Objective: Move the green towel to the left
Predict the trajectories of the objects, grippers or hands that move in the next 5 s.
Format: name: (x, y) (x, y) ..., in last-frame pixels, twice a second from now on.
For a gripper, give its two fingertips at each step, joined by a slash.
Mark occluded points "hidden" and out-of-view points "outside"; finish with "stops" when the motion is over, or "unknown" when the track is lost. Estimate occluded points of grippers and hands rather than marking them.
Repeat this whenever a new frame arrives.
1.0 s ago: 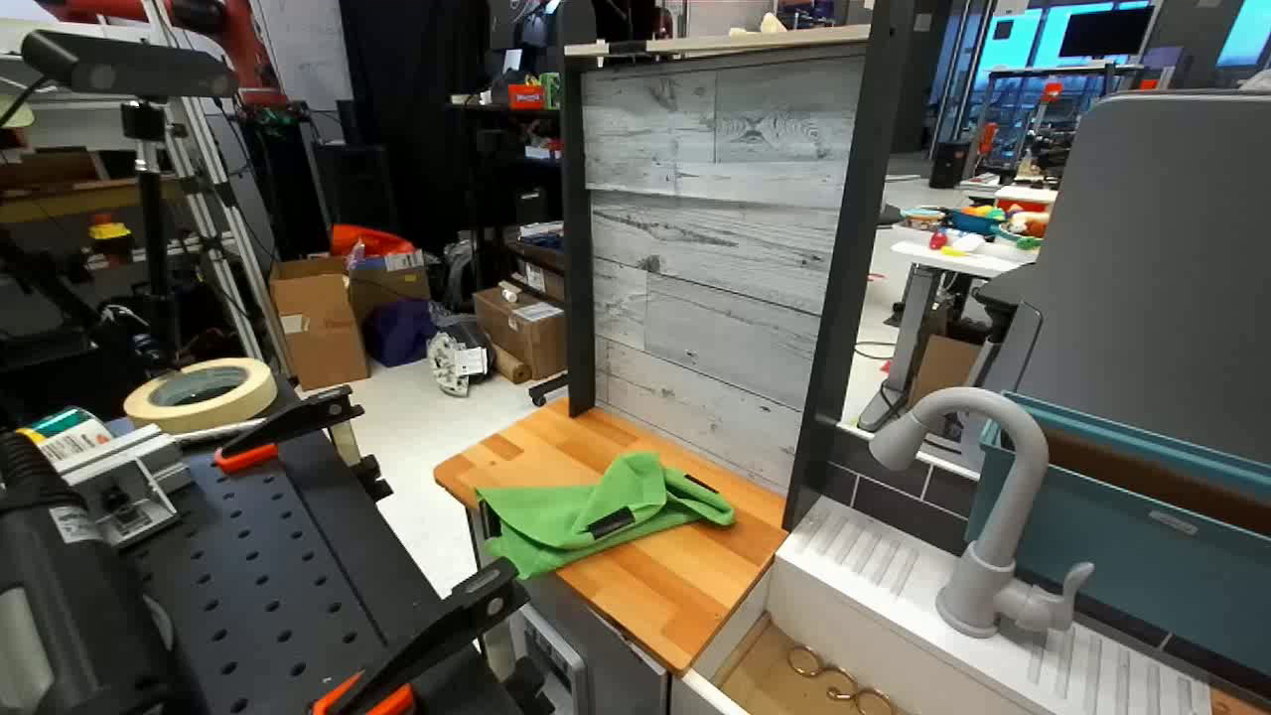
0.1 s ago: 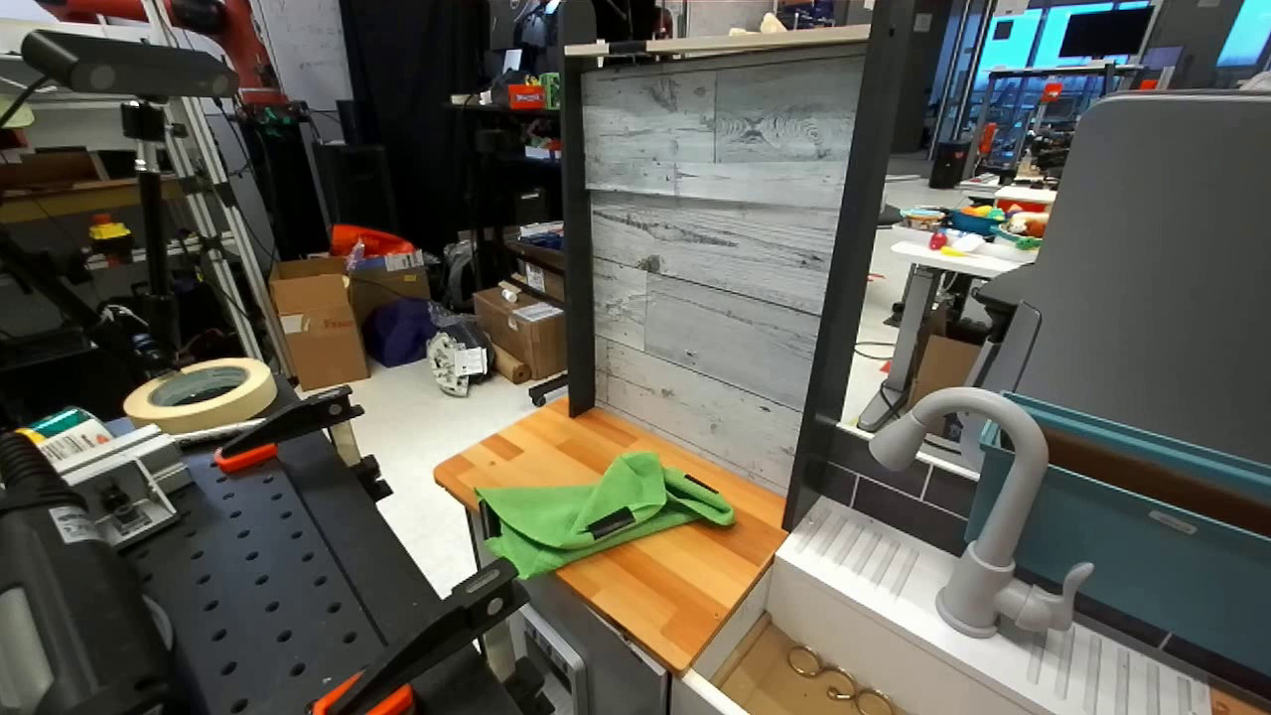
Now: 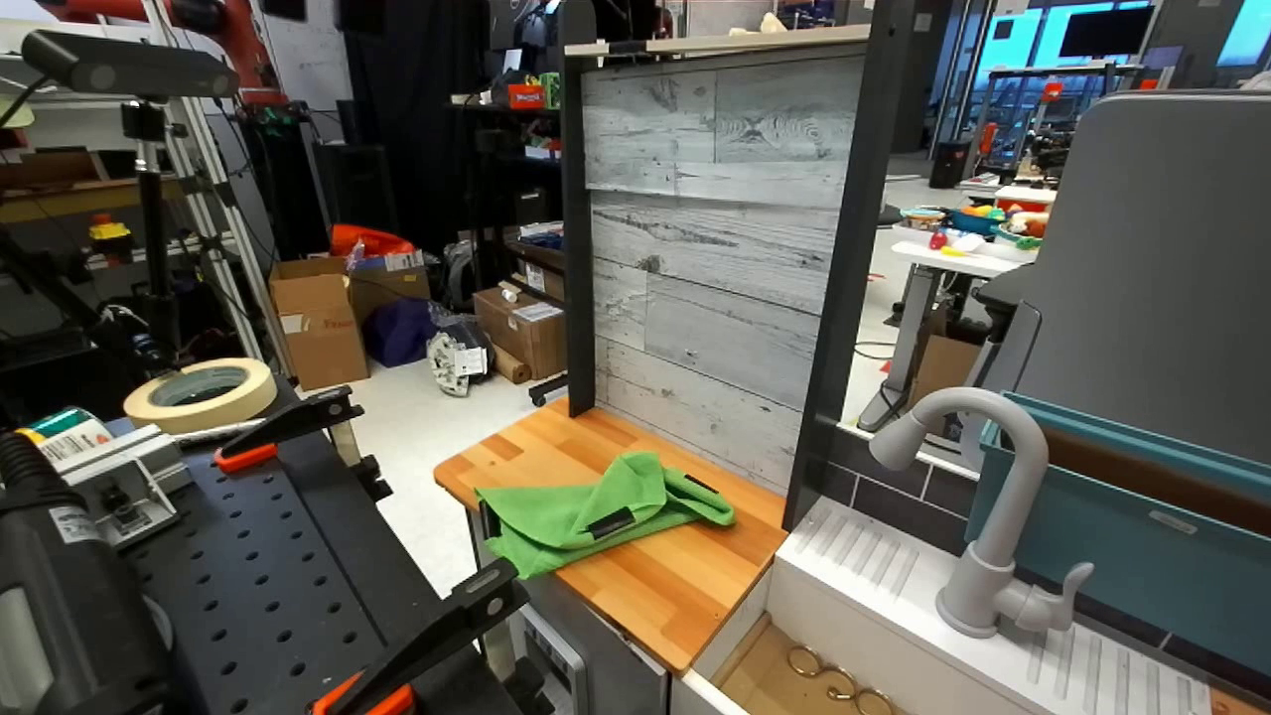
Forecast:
green towel: (600, 512) (600, 512) (600, 512) (600, 512) (600, 512) (600, 512) (600, 512) (599, 513) (599, 515) (596, 514) (570, 484)
gripper: (368, 39)/(297, 25) (525, 293)/(475, 260) (543, 399)/(501, 355) (589, 405)/(547, 367) (649, 452)/(605, 417) (658, 475)/(596, 454) (652, 474)/(581, 465) (663, 506)/(583, 502) (662, 501)/(585, 502) (649, 516)/(576, 521) (633, 497)/(564, 504)

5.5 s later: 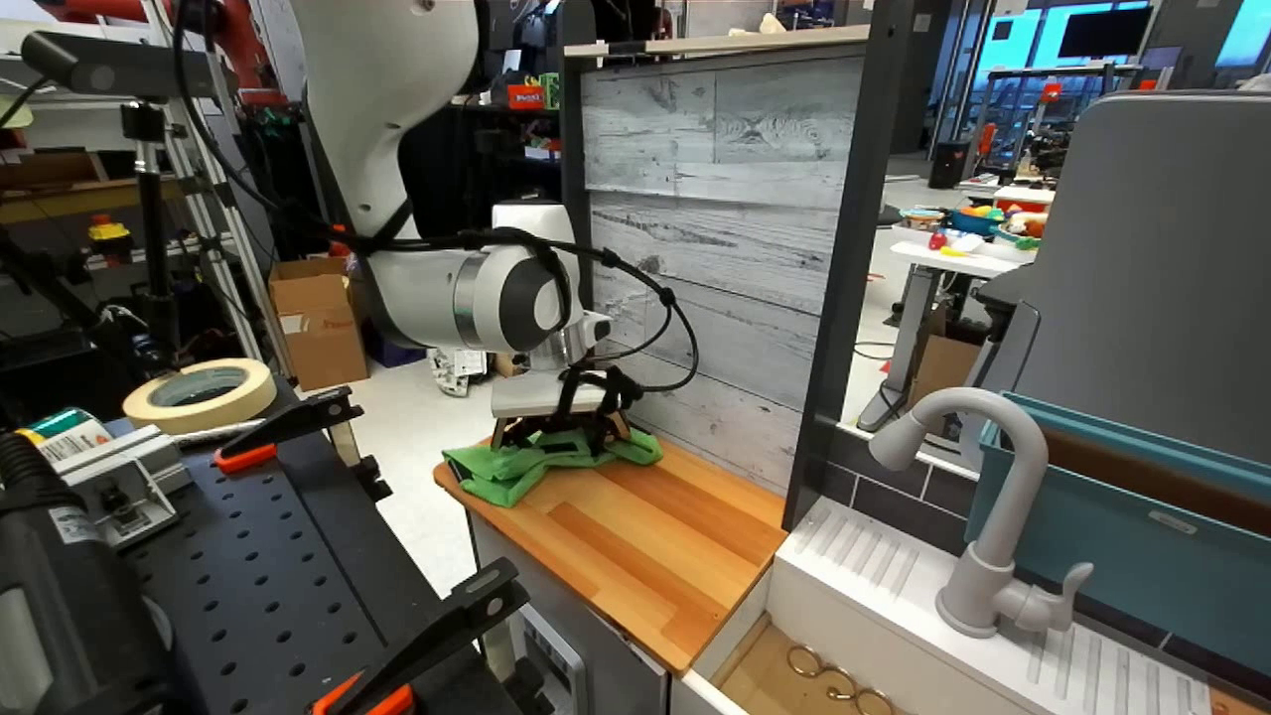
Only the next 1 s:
gripper: (599, 461)/(535, 470) (603, 450)/(542, 456) (617, 416)/(556, 422)

